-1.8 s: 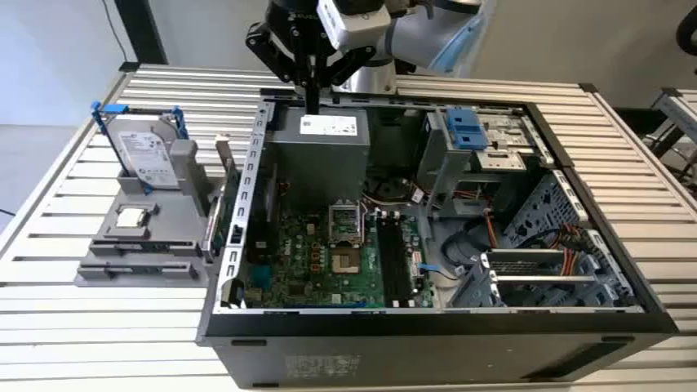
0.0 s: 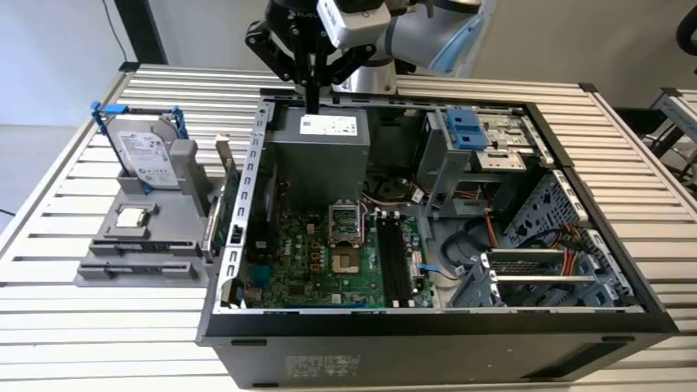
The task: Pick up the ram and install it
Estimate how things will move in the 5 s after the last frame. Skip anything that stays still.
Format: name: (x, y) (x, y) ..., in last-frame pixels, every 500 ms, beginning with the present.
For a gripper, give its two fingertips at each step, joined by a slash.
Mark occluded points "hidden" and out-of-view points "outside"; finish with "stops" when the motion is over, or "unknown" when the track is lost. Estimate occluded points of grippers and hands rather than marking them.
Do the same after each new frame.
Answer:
gripper: (314, 109)/(314, 109) (313, 109)/(313, 109) (307, 108)/(307, 108) (301, 108)/(301, 108) (295, 108)/(295, 108) (290, 108)/(290, 108) (286, 108)/(286, 108) (283, 108)/(283, 108) (279, 107)/(279, 107) (274, 107)/(274, 107) (271, 107)/(271, 107)

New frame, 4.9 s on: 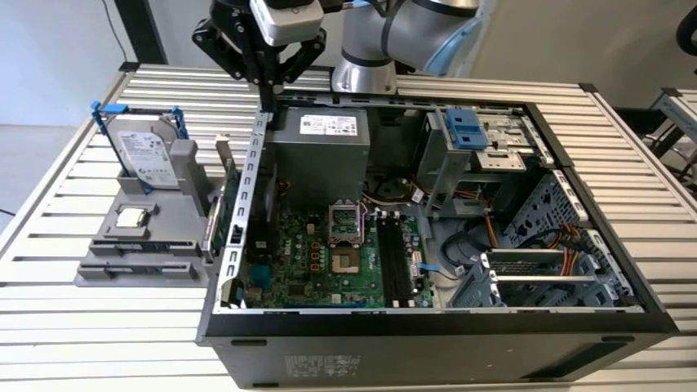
gripper: (272, 107)/(272, 107) (267, 107)/(267, 107) (260, 107)/(260, 107) (253, 107)/(253, 107) (243, 106)/(243, 106) (229, 106)/(229, 106) (215, 105)/(215, 105) (202, 105)/(202, 105) (190, 104)/(190, 104) (180, 104)/(180, 104) (170, 104)/(170, 104)

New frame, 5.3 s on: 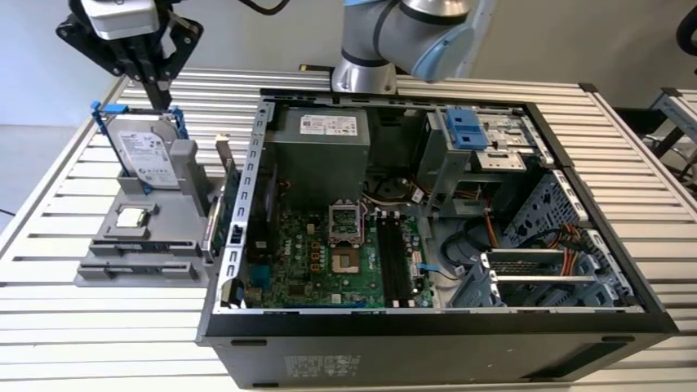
gripper: (166, 103)/(166, 103) (154, 103)/(154, 103) (141, 103)/(141, 103) (129, 102)/(129, 102) (121, 102)/(121, 102) (114, 102)/(114, 102) (107, 101)/(107, 101) (106, 101)/(106, 101) (105, 102)/(105, 102) (103, 104)/(103, 104) (99, 107)/(99, 107)

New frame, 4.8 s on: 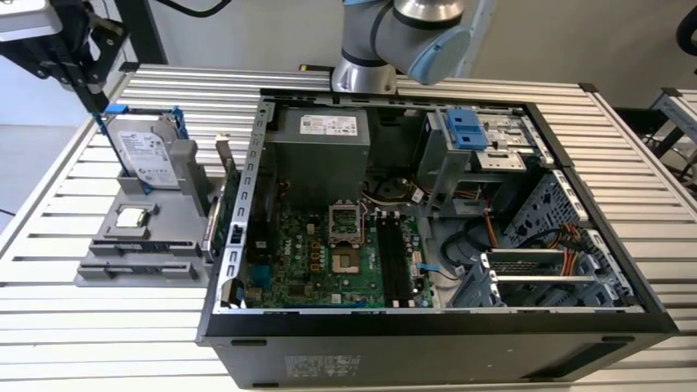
gripper: (100, 106)/(100, 106) (96, 109)/(96, 109) (92, 113)/(92, 113) (87, 118)/(87, 118) (82, 125)/(82, 125) (77, 132)/(77, 132) (72, 138)/(72, 138) (69, 144)/(69, 144) (68, 147)/(68, 147) stops

